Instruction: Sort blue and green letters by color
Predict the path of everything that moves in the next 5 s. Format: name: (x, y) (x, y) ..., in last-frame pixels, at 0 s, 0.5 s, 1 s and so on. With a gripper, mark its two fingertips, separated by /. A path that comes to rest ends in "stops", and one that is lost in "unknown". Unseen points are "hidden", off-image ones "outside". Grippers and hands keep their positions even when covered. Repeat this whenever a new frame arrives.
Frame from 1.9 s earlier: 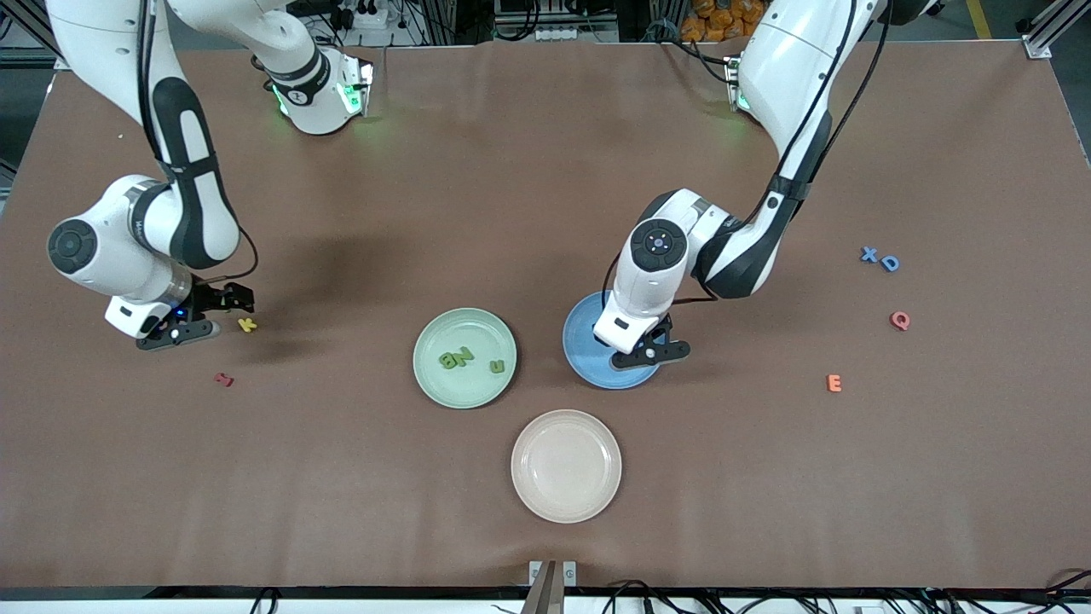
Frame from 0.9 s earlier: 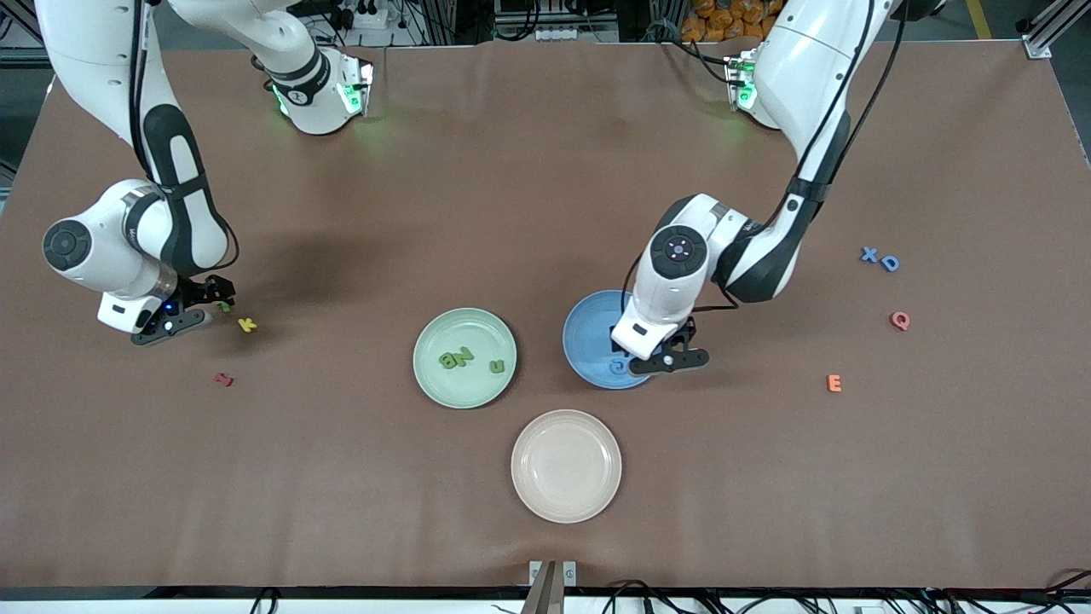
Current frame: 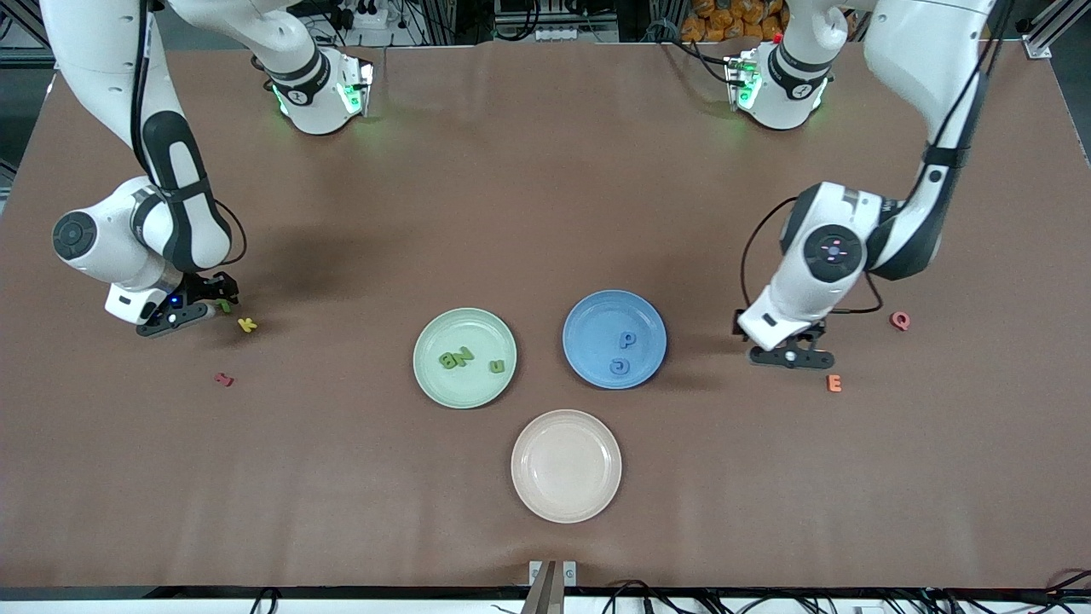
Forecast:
green letter: (225, 305) (225, 305) hidden hidden hidden hidden hidden hidden hidden (450, 345) (450, 345)
robot's left gripper: (839, 313)/(876, 323) (848, 298)/(867, 303) (873, 287)/(892, 293) (868, 278)/(887, 284) (864, 272)/(883, 278) (863, 266)/(881, 272) (863, 264)/(881, 269) stops
robot's right gripper: (216, 309)/(224, 306) (232, 316)/(237, 314) (279, 327)/(284, 326) (385, 335)/(390, 336) (447, 352)/(452, 354) (443, 350)/(462, 358) (406, 358)/(446, 373) (341, 371)/(383, 380) (277, 370)/(320, 371) (253, 357)/(293, 358) (195, 322)/(241, 325)

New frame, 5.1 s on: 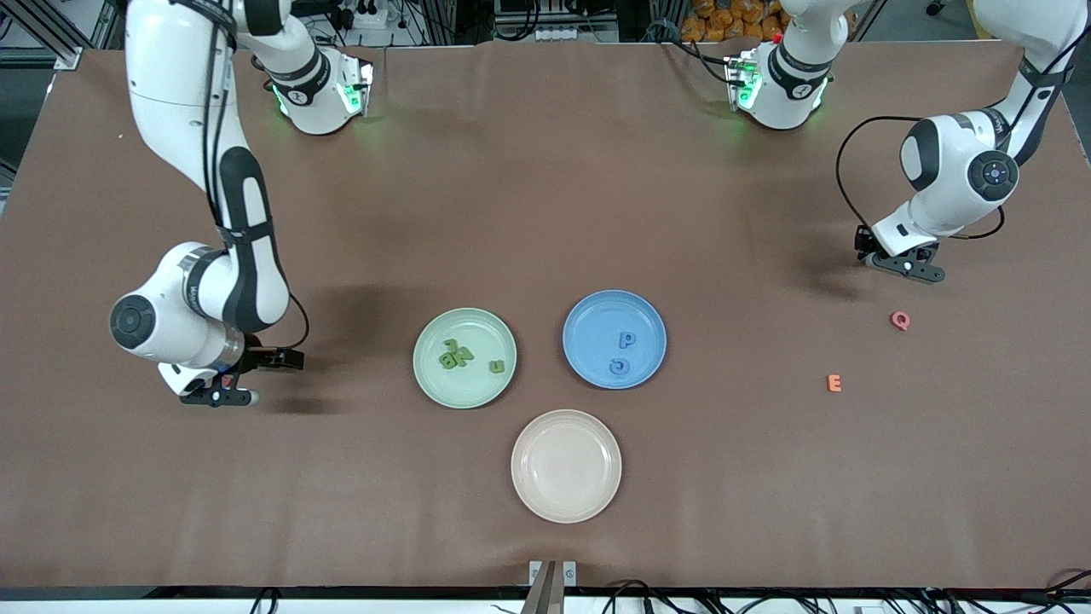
robot's left gripper: (858, 258)/(876, 263) (860, 259)/(877, 264) (861, 259)/(878, 264) (863, 260)/(873, 263) (865, 261)/(870, 262) (867, 264)/(871, 266) (866, 270)/(870, 271) (841, 276)/(846, 277) (779, 277)/(784, 278) (737, 274)/(742, 275) (694, 273)/(699, 273)
robot's right gripper: (189, 316)/(235, 319) (142, 290)/(198, 289) (55, 261)/(124, 262) (11, 231)/(88, 231) (21, 220)/(98, 218) (19, 221)/(95, 220) (22, 223)/(99, 221) stops

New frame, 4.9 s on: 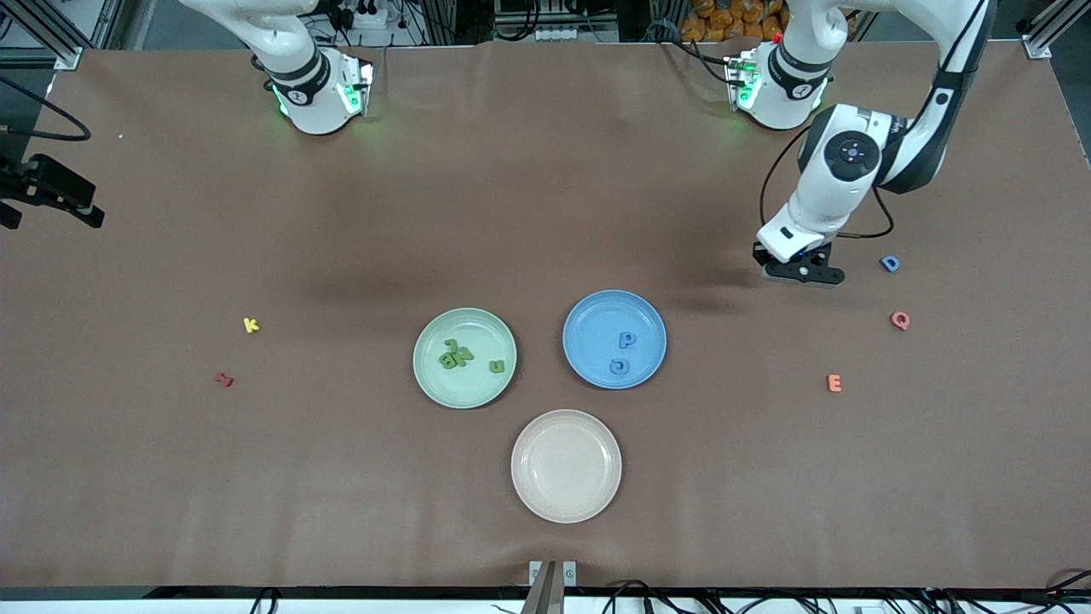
robot's left gripper: (701, 272)/(706, 272) (664, 280)/(669, 280) (654, 294)/(659, 293) (641, 315)/(646, 315) (630, 323)/(635, 322) (626, 326)/(631, 326) (619, 327)/(638, 326) (649, 337)/(668, 337) (731, 332)/(751, 334) (816, 312)/(836, 316) (885, 294)/(905, 300)

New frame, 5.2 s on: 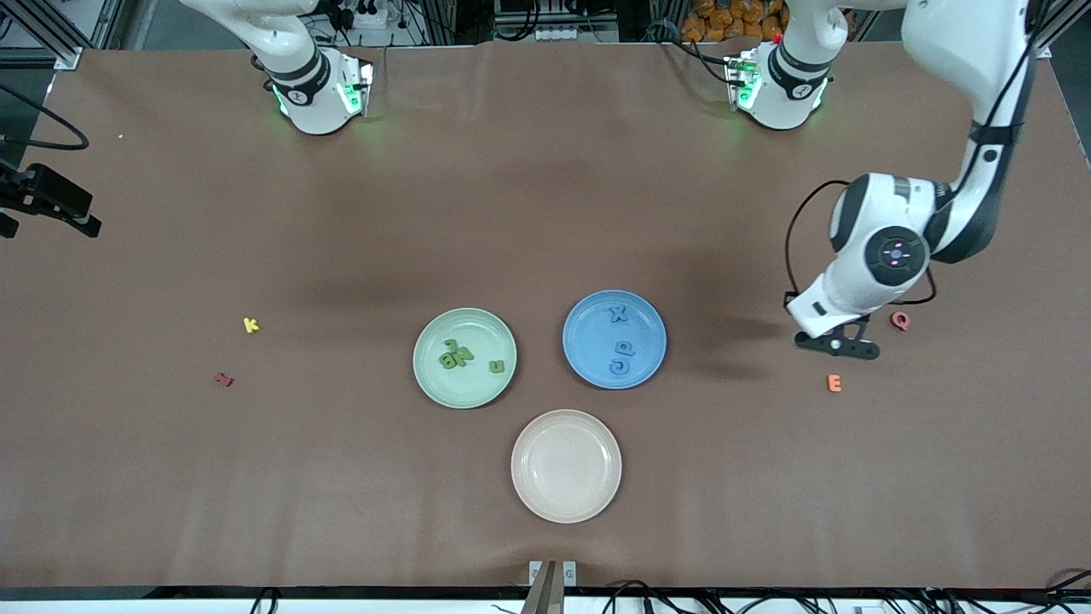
robot's left gripper: (896, 291)/(915, 297) (884, 287)/(902, 293) (881, 285)/(905, 292) (878, 281)/(904, 288) (873, 273)/(899, 280) (880, 269)/(906, 276) (880, 266)/(905, 273) (878, 265)/(904, 272) stops

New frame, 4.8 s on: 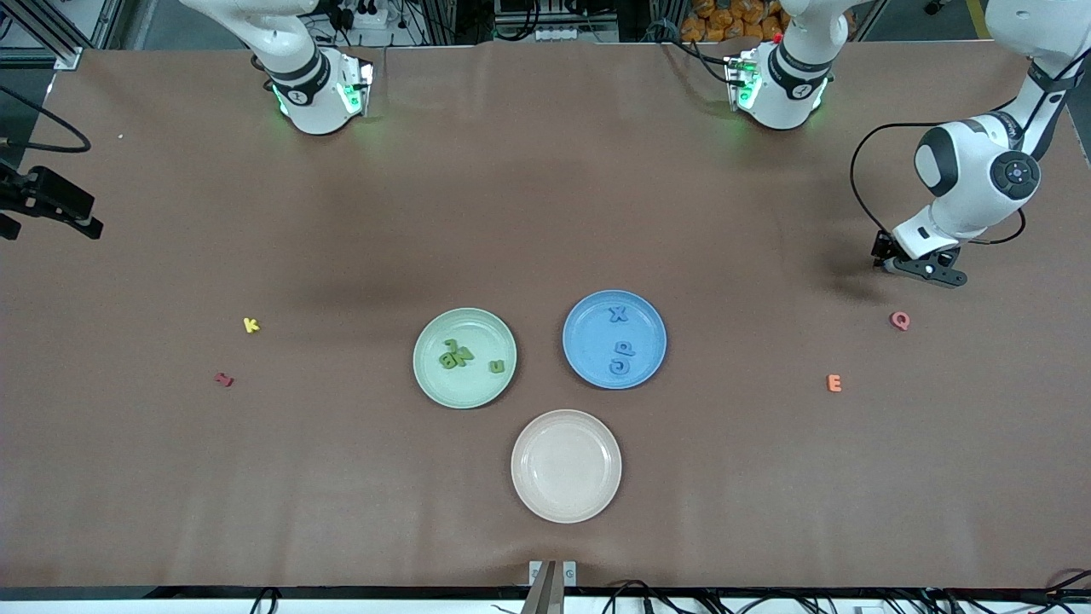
robot's left gripper: (878, 265)/(897, 270) (879, 265)/(896, 270) (879, 265)/(896, 270) (882, 268)/(899, 273) (883, 273)/(901, 279) (858, 279)/(877, 284) (819, 281)/(838, 285) (779, 282)/(799, 284) (739, 277)/(758, 278) (704, 275)/(723, 275) (671, 281)/(690, 280)

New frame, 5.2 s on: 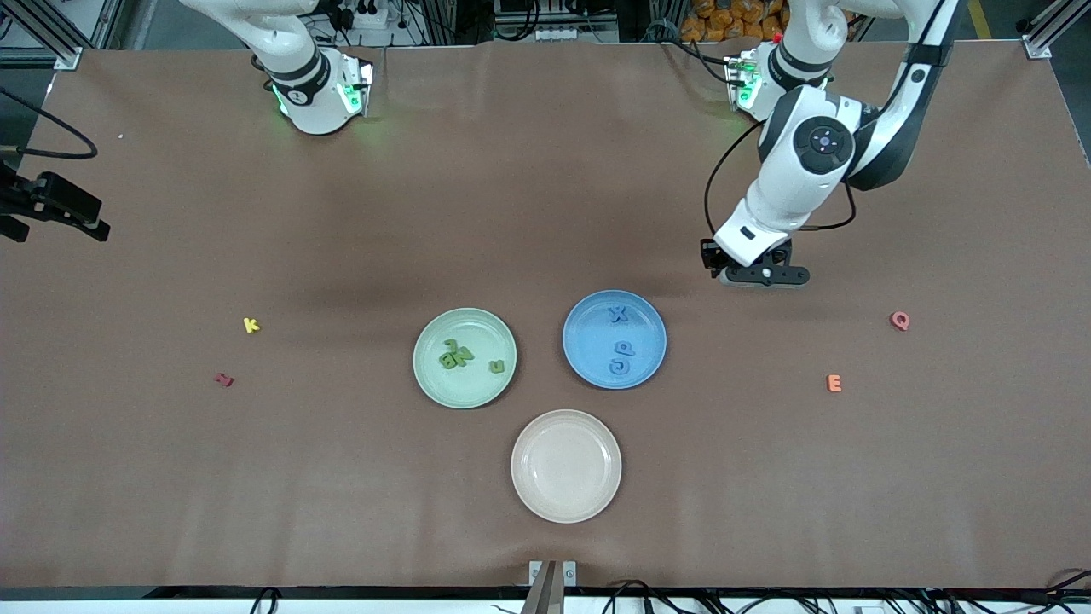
robot's left gripper: (667, 285)/(687, 284) (650, 298)/(669, 297) (642, 311)/(661, 310) (625, 316)/(645, 315) (621, 329)/(640, 328) (620, 336)/(639, 335) (619, 338)/(637, 337) (618, 338)/(637, 337) (610, 338)/(646, 336) (610, 342)/(646, 339) (616, 349)/(654, 347)

